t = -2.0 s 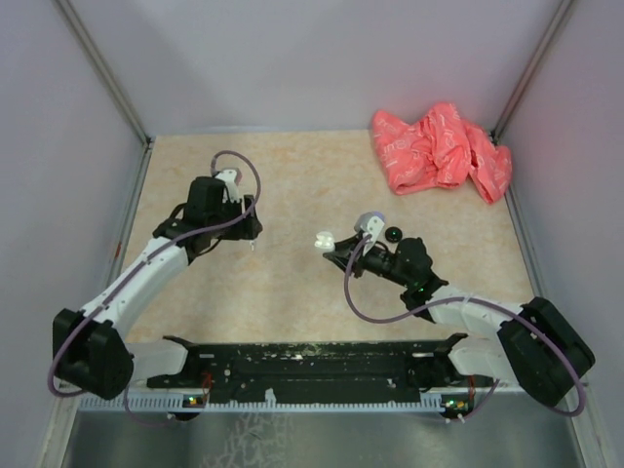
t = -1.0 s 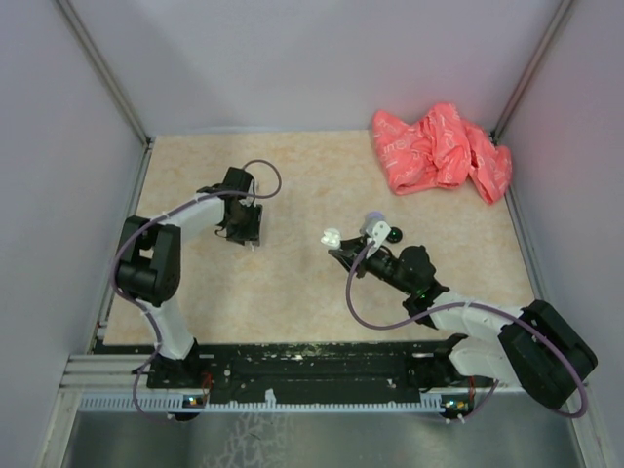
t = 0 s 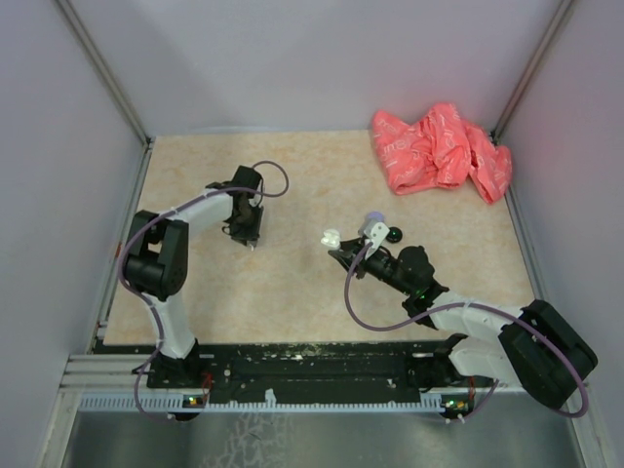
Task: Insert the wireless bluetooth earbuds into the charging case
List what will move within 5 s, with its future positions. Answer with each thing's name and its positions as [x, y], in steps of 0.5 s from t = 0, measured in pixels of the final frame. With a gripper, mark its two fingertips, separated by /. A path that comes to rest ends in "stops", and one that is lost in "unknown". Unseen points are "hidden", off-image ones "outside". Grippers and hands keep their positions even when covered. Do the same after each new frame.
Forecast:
white charging case: [331, 239] [331, 239] [329, 238] [326, 235] [327, 229] [327, 226] [327, 222] [327, 222] [327, 221] [330, 222] [334, 225]
robot's left gripper: [248, 244]/[255, 245] [250, 242]/[254, 243] [249, 243]/[253, 243] [269, 219]/[273, 220] [284, 207]/[287, 209] [307, 209]/[311, 212] [319, 212]/[322, 214] [322, 213]/[325, 216] [323, 216]/[330, 223] [313, 210]/[329, 221] [276, 192]/[298, 200]
robot's right gripper: [330, 249]/[334, 244] [330, 250]/[334, 244] [328, 248]/[332, 242] [325, 247]/[329, 241] [324, 238]/[329, 233] [323, 233]/[327, 227] [322, 232]/[327, 226] [323, 231]/[327, 225] [323, 231]/[327, 225] [325, 229]/[330, 223] [331, 235]/[335, 230]

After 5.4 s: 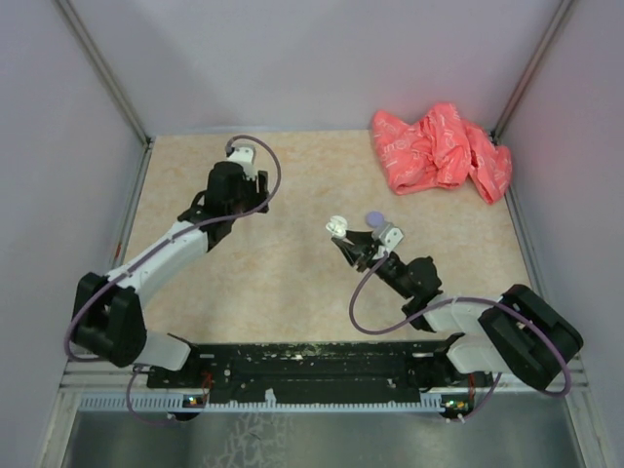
white charging case: [337, 226] [337, 228] [337, 230] [338, 230] [339, 230] [339, 229] [337, 231] [334, 230] [332, 224] [329, 217] [328, 216]
white earbud: hidden hidden hidden hidden hidden hidden hidden hidden [286, 187] [309, 198] hidden
robot's left gripper: [244, 191]/[267, 194] [223, 182]/[243, 179] [221, 179]/[240, 176] [226, 182]/[238, 181] [229, 182]/[237, 182] [233, 180]/[237, 180] [235, 192]/[239, 192] [249, 191]/[253, 191] [279, 187]/[283, 188] [308, 198]/[311, 199] [325, 205]/[328, 208]
robot's right gripper: [333, 235]/[338, 230] [335, 238]/[340, 233] [335, 239]/[340, 234] [336, 238]/[341, 233] [336, 237]/[341, 232] [336, 237]/[341, 232] [335, 239]/[340, 233] [333, 241]/[337, 235] [330, 233]/[334, 228] [326, 226]/[330, 221] [322, 224]/[326, 218]

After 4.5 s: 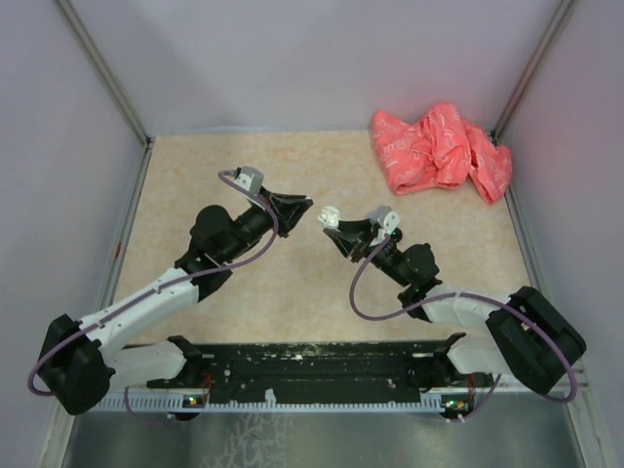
white charging case: [329, 217] [328, 216] [328, 215] [328, 215] [328, 215] [327, 215] [326, 214] [325, 216] [317, 224] [310, 225] [306, 231]
robot's left gripper: [308, 197]/[311, 199] [325, 205]/[328, 208] [331, 208]/[334, 211] [329, 208]/[332, 210] [330, 211]/[333, 214] [329, 211]/[334, 217] [324, 209]/[337, 221] [313, 202]/[330, 217] [293, 195]/[311, 214] [307, 215]/[315, 234] [312, 221]/[316, 239]
robot's right gripper: [326, 226]/[330, 221] [322, 224]/[326, 218] [320, 225]/[324, 219] [320, 225]/[324, 219] [321, 224]/[325, 219] [321, 224]/[325, 219] [321, 224]/[325, 219] [320, 224]/[325, 218] [312, 235]/[315, 228] [306, 237]/[308, 230] [302, 240]/[304, 234]

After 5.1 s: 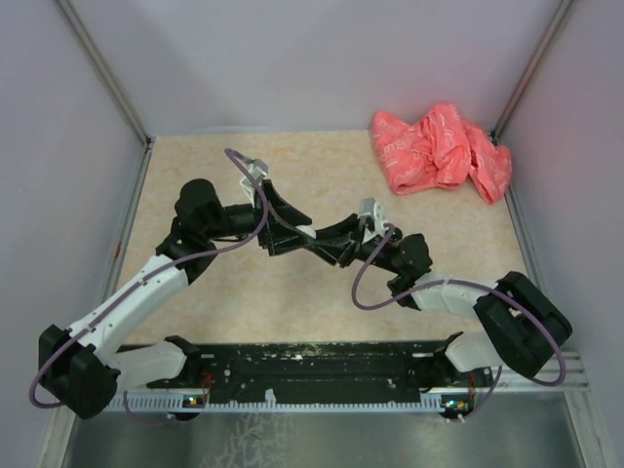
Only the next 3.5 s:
white charging case: [305, 233] [311, 237] [332, 239] [357, 239] [371, 239] stops
robot's left gripper: [312, 222]/[315, 240] [270, 204]/[293, 219] [215, 210]/[250, 218] [204, 215]/[240, 222] [200, 214]/[236, 221] [197, 215]/[234, 220] [190, 220]/[226, 226] [187, 231]/[221, 237]
robot's right gripper: [302, 240]/[304, 234] [308, 244]/[310, 239] [337, 249]/[341, 247] [363, 252]/[367, 254] [368, 238]/[377, 242] [370, 239]/[388, 248] [386, 231]/[412, 237] [425, 222]/[461, 225]

